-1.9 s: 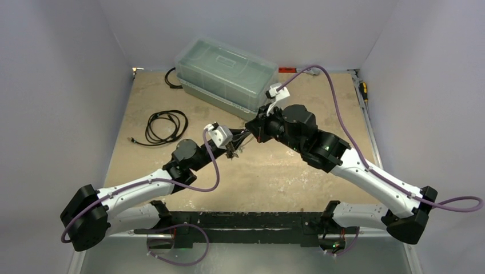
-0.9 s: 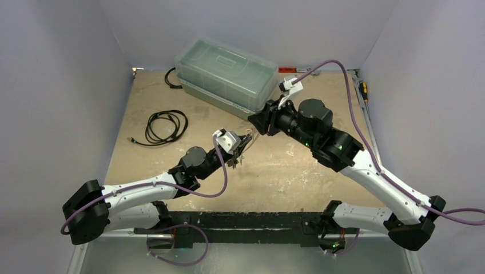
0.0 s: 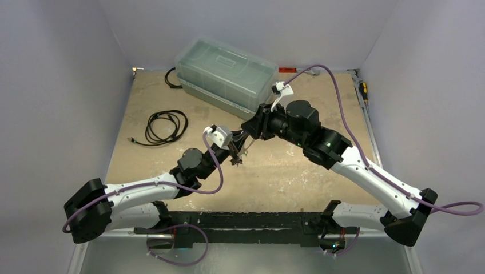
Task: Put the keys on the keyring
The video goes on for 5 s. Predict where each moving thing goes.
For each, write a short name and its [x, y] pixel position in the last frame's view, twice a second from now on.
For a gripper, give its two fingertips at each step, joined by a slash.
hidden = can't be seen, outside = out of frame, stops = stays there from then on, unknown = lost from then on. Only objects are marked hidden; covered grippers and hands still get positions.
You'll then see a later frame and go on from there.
large flat metal keyring: [246, 142] [246, 142] [246, 142] [246, 142] [246, 142] [245, 143] [245, 144] [245, 144] [248, 145] [253, 145] [255, 146]
robot's left gripper: [249, 129]/[250, 130] [249, 129]/[250, 130] [249, 129]/[250, 130] [249, 129]/[250, 130] [249, 130]/[250, 131] [250, 133]/[251, 134] [251, 135]/[252, 136] [254, 136]/[254, 137] [256, 139]/[257, 141] stops
robot's right gripper: [242, 124]/[250, 122] [243, 124]/[250, 123] [245, 126]/[248, 125] [245, 125]/[247, 125] [247, 124]/[247, 124] [249, 127]/[249, 127] [249, 128]/[250, 127] [251, 127]/[252, 127] [257, 132]/[257, 132] [261, 137]/[261, 136] [260, 141]/[260, 141]

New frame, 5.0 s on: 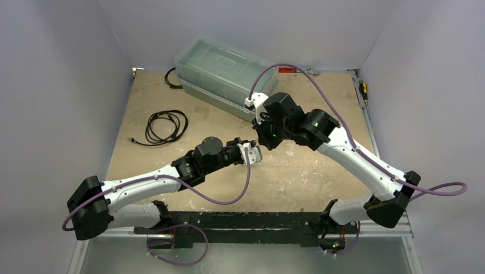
large flat metal keyring: [255, 146] [255, 145] [257, 143] [259, 140] [259, 139] [259, 139] [255, 140] [257, 145] [257, 149] [258, 151] [261, 155]
key with green tag: hidden [256, 160] [257, 156] [259, 152] [259, 152] [258, 152] [251, 150] hidden hidden hidden hidden
robot's left gripper: [255, 142]/[256, 143] [256, 142]/[257, 144] [258, 135]/[259, 137] [258, 134]/[259, 135] [259, 134]/[259, 135] [259, 134]/[260, 135] [258, 136]/[259, 137] [260, 143]/[260, 144] [262, 151]/[262, 153] [260, 150]/[260, 152] [253, 141]/[254, 153]
robot's right gripper: [260, 140]/[260, 140] [250, 124]/[259, 117] [270, 132]/[278, 126] [258, 134]/[264, 130] [257, 133]/[262, 130] [258, 131]/[259, 130] [257, 132]/[258, 132] [260, 141]/[260, 140] [264, 153]/[264, 153] stops

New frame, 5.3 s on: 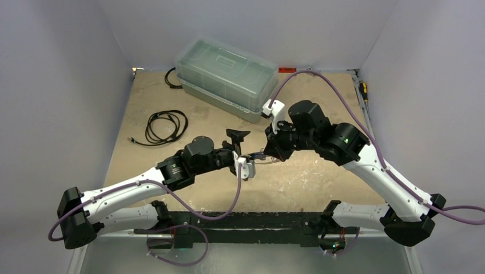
large flat metal keyring: [262, 157] [270, 130] [270, 130] [266, 135] [261, 134] [260, 137] [265, 137] [264, 133] [264, 138] stops
key with green tag: hidden [270, 146] [264, 151] [267, 156] [263, 154] [263, 157] [260, 156] [253, 150] [267, 155] [266, 152] [259, 155]
key with blue tag: [259, 156] hidden [271, 124] hidden hidden hidden [271, 136] hidden [265, 131] stops
robot's left gripper: [251, 132]/[254, 157] [240, 122]/[252, 150] [255, 121]/[268, 149] [260, 113]/[274, 134] [264, 117]/[266, 119] [258, 122]/[261, 127] [255, 132]/[261, 151] [255, 129]/[263, 149] [263, 129]/[271, 147] [263, 129]/[265, 131] [262, 134]/[265, 142]
robot's right gripper: [264, 151]/[264, 151] [273, 124]/[273, 124] [273, 112]/[274, 112] [267, 115]/[267, 115] [262, 117]/[262, 117] [261, 121]/[261, 121] [267, 124]/[267, 124] [268, 119]/[269, 119] [265, 120]/[265, 119] [264, 123]/[264, 123] [263, 118]/[263, 118]

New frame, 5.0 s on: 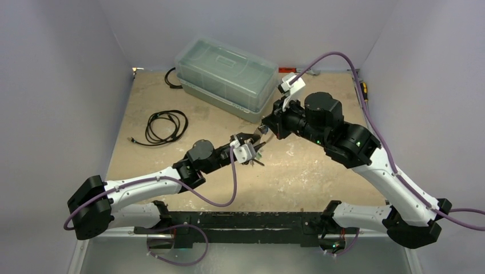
large flat metal keyring: [261, 138] [258, 134] [255, 130] [252, 127] [252, 125] [251, 122] [249, 122] [249, 123] [250, 125] [252, 129] [249, 134]
key with green tag: [259, 155] [256, 157] [253, 159] [250, 160] [249, 154] [248, 152] [250, 152] [257, 153] [256, 151] [250, 152] [247, 158]
key with blue tag: [264, 129] [258, 131] [252, 132] [247, 133] [248, 130] [248, 127] [247, 124] [248, 123] [251, 123] [254, 119] [255, 120]
robot's left gripper: [262, 134]/[265, 142] [260, 134]/[261, 135] [251, 137]/[252, 138] [251, 136]/[252, 137] [252, 134]/[253, 135] [251, 130]/[252, 131] [250, 129]/[251, 130] [251, 130]/[252, 131] [251, 131]/[252, 132] [252, 132]/[253, 134] [240, 129]/[257, 146]
robot's right gripper: [263, 118]/[263, 118] [252, 122]/[259, 116] [250, 125]/[262, 112] [254, 135]/[261, 125] [249, 133]/[255, 124] [244, 132]/[249, 125] [245, 128]/[250, 123] [246, 125]/[247, 124] [249, 126]/[250, 125] [254, 121]/[255, 121] [254, 123]/[254, 123]

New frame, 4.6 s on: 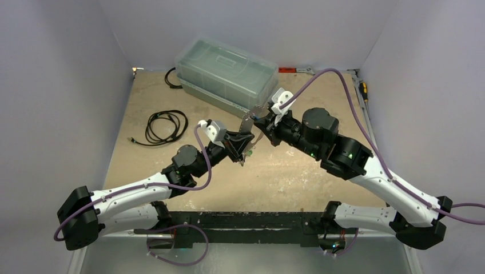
large flat metal keyring: [252, 130] [248, 135] [248, 133] [243, 135] [228, 138] [212, 133] [226, 149] [235, 154] stops
key with green tag: [249, 153] [246, 160] [248, 150] [244, 151] [233, 155] [205, 142] [208, 140] [213, 143] stops
key with red tag: hidden [248, 118] hidden hidden hidden [208, 117] hidden hidden hidden [260, 156] [260, 156]
key with blue tag: [255, 118] [255, 120] [254, 120] [249, 121] hidden hidden hidden hidden [261, 170] stops
robot's left gripper: [252, 133]/[253, 134] [234, 130]/[253, 146] [203, 126]/[226, 135] [166, 133]/[192, 139] [172, 136]/[199, 142] [174, 137]/[200, 144] [179, 138]/[204, 146] [180, 138]/[206, 145] [178, 136]/[203, 143] [178, 136]/[204, 142] [157, 126]/[185, 126]
robot's right gripper: [255, 121]/[255, 121] [254, 122]/[254, 122] [251, 122]/[251, 122] [248, 123]/[248, 123] [232, 127]/[232, 126] [214, 120]/[215, 119] [249, 164]/[249, 164] [257, 166]/[258, 166] [253, 173]/[269, 166] [253, 151]/[273, 142] [276, 130]/[297, 127]

